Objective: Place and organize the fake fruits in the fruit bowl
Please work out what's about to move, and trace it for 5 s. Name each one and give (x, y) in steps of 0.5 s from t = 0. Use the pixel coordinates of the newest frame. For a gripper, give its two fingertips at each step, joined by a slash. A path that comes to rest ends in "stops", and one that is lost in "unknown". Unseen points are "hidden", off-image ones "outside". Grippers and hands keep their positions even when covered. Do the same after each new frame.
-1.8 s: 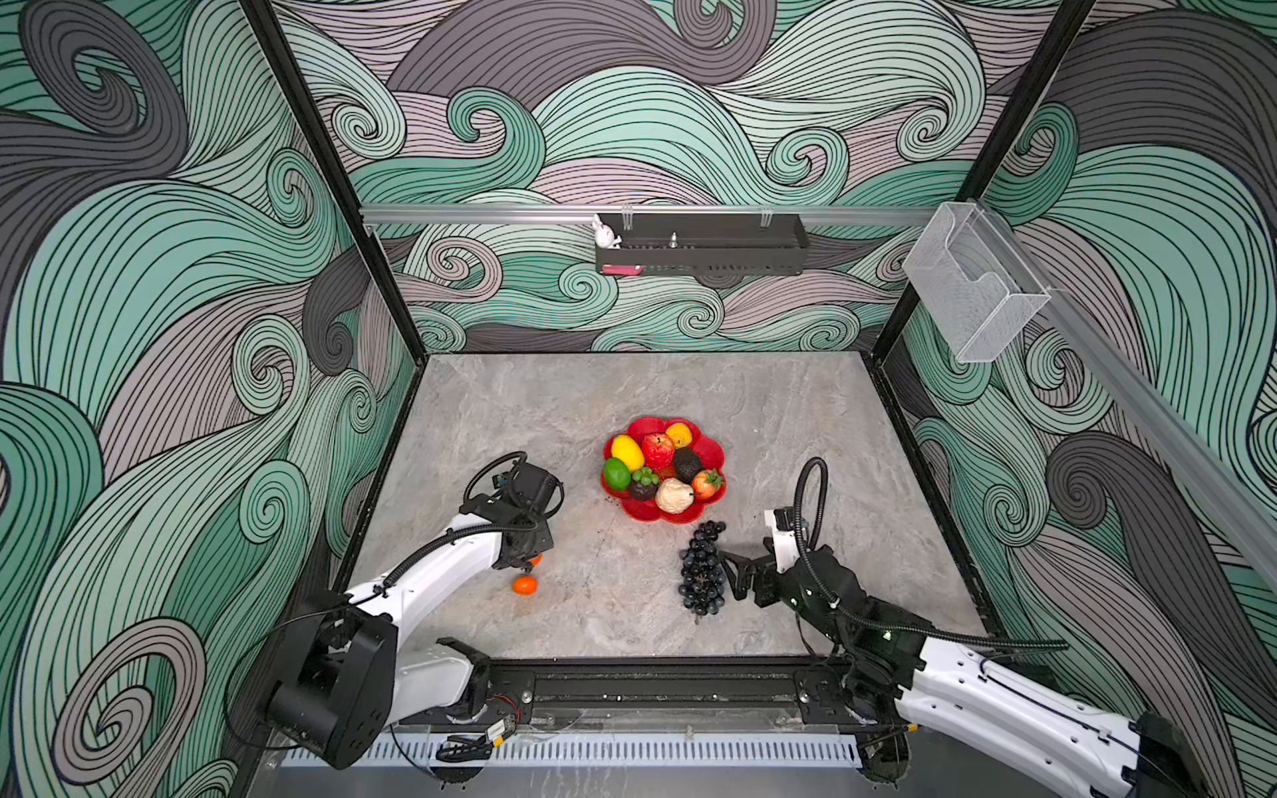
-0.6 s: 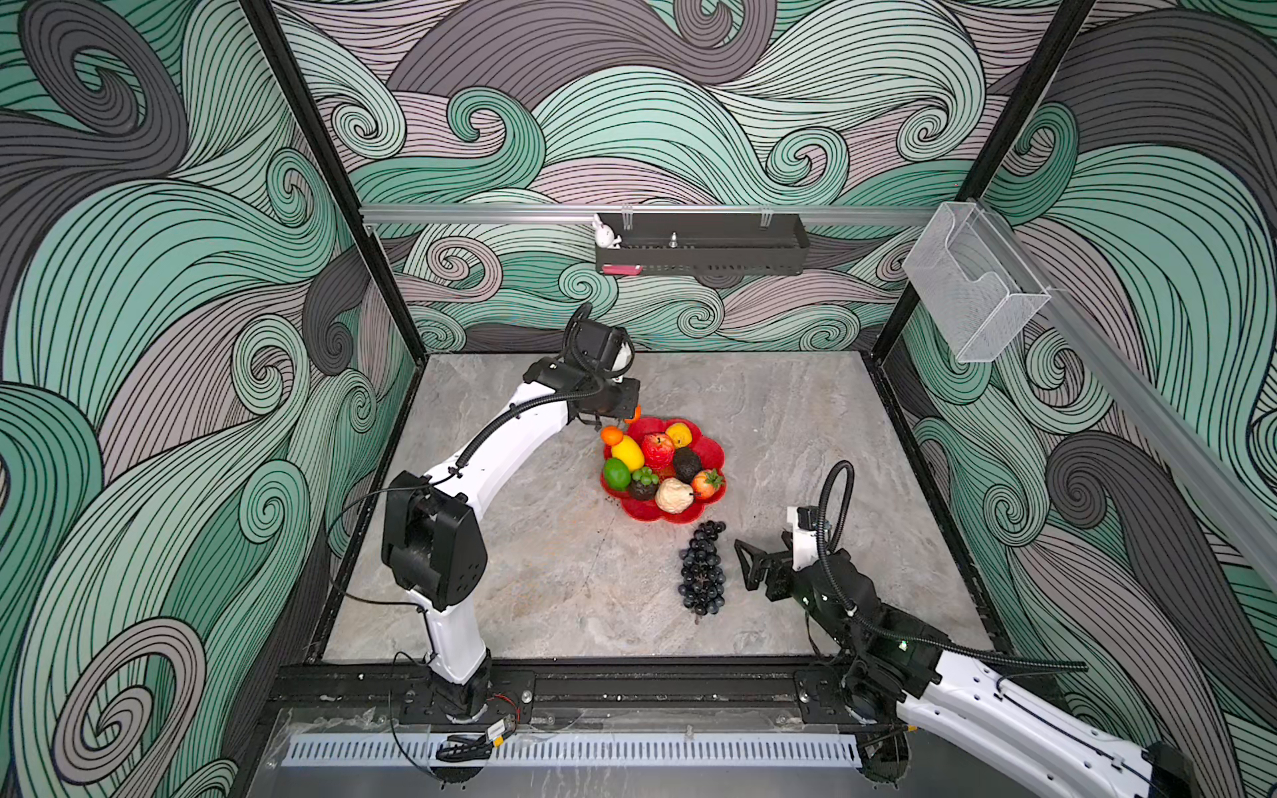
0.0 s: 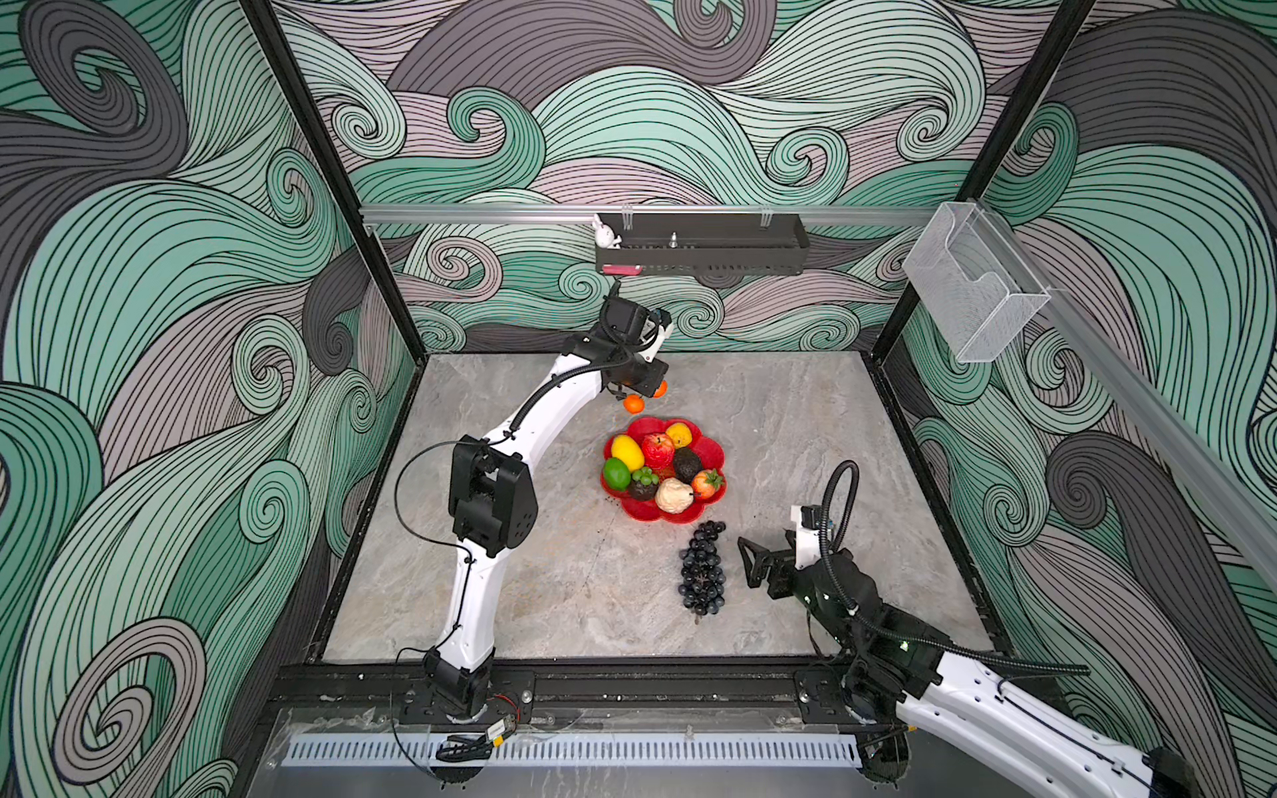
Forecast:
pair of small oranges on a stem: (646, 395) (649, 406) (651, 416) stops
robot's left gripper: (657, 377)/(659, 377) (664, 390)/(665, 391) (666, 399)/(667, 400) (665, 411)/(666, 412) (662, 410)/(667, 414) (655, 399)/(668, 407) (605, 423)/(629, 429) (538, 489)/(572, 490) (518, 505)/(554, 504) stops
robot's right gripper: (740, 541)/(785, 534) (740, 542)/(786, 536) (741, 542)/(787, 536) (740, 542)/(786, 536) (739, 543)/(784, 537) (737, 545)/(783, 539) (737, 550)/(781, 545) (726, 572)/(762, 571) (706, 617)/(731, 614) (693, 622)/(709, 622) (692, 622)/(705, 622)

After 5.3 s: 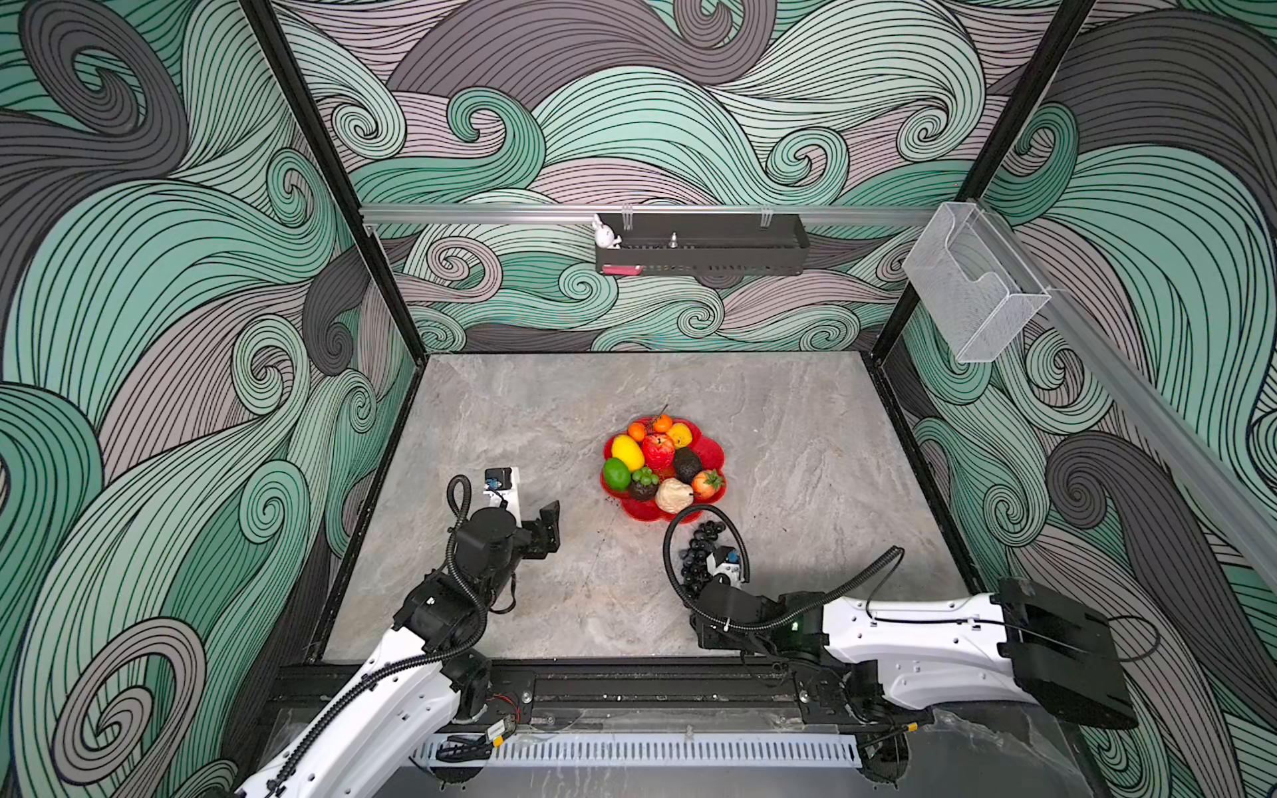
bunch of dark grapes: (702, 569) (702, 569) (702, 569) (702, 569) (701, 567) (700, 562) (702, 555) (708, 551) (714, 548) (722, 546) (726, 544)
robot's right gripper: (691, 620)/(702, 621) (691, 617)/(698, 618) (700, 617)/(701, 617) (707, 612)/(709, 612) (696, 619)/(705, 619) (686, 614)/(697, 613) (701, 602)/(704, 602) (715, 593)/(716, 593) (736, 580)/(737, 580) (748, 567)/(749, 568) (732, 544)/(734, 544)

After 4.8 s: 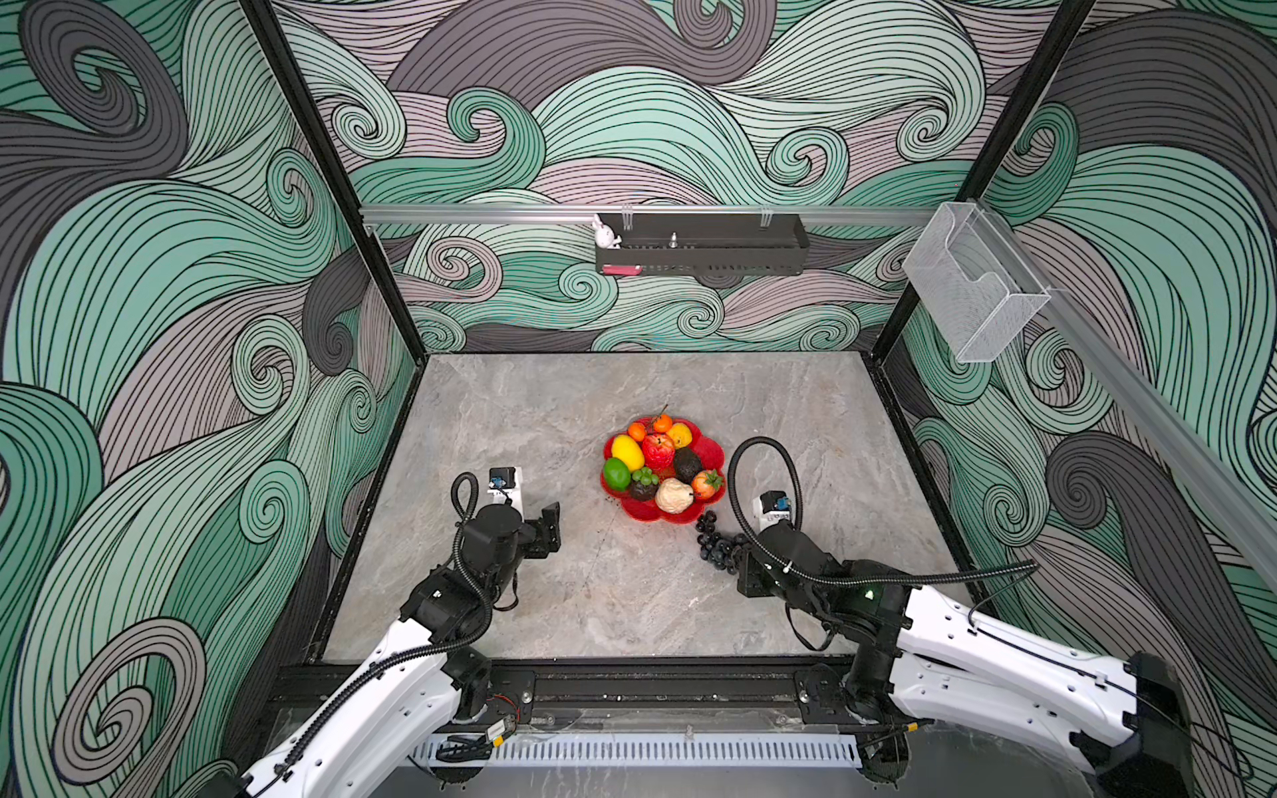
bunch of dark grapes: (726, 545) (726, 543) (702, 527) (677, 512) (650, 490) (635, 480) (640, 479) (648, 479) stops
robot's right gripper: (738, 555)/(739, 555) (728, 537)/(729, 536) (708, 519)/(709, 519) (677, 499)/(679, 499) (648, 476)/(650, 476) (639, 468)/(641, 467) (643, 464)/(645, 464) (659, 460)/(660, 460) (670, 458)/(671, 458) (679, 463)/(680, 463) (682, 461)/(694, 460)

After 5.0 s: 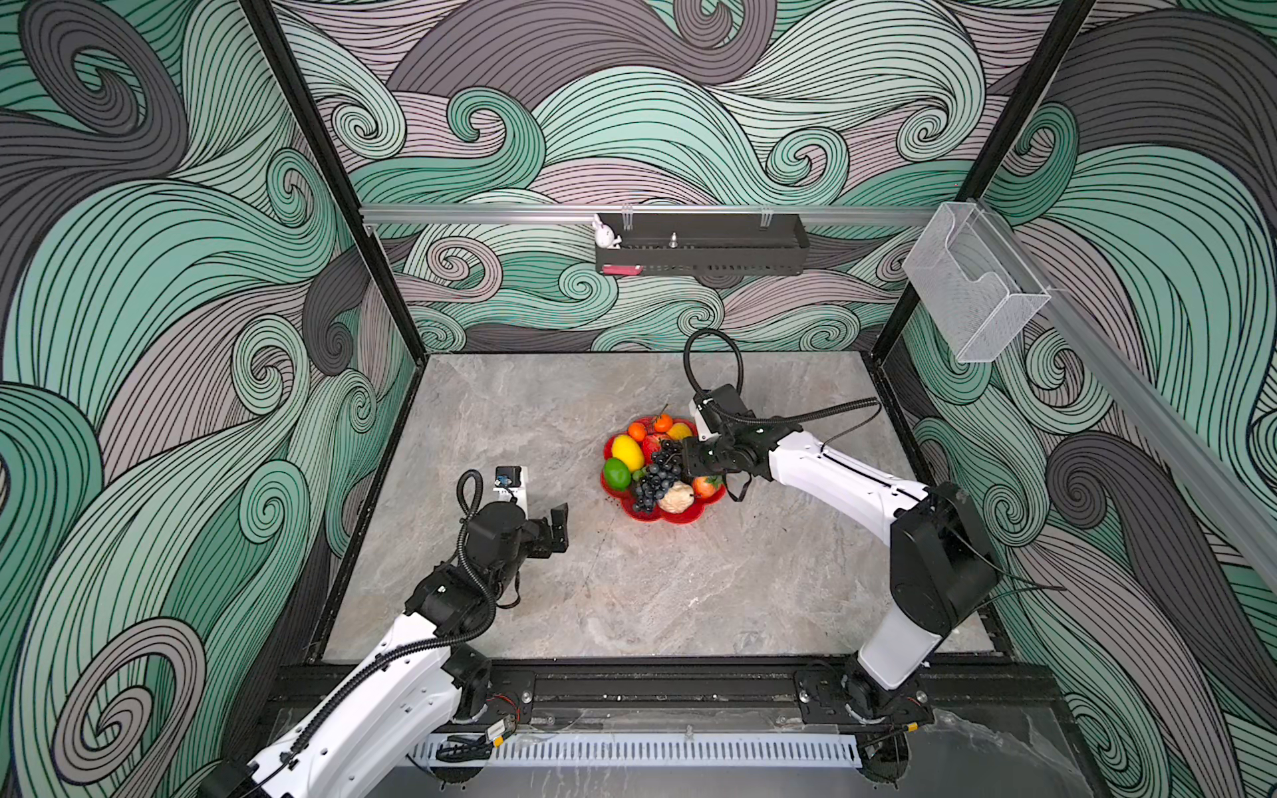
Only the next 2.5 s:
robot's left gripper: (515, 506)/(566, 507) (510, 505)/(562, 505) (453, 498)/(508, 478) (430, 495)/(480, 477) (439, 478)/(486, 463) (463, 465)/(509, 458)
robot's right gripper: (682, 461)/(694, 460) (702, 456)/(732, 455) (781, 459)/(836, 463) (801, 468)/(853, 472) (795, 461)/(845, 464) (797, 458)/(846, 462)

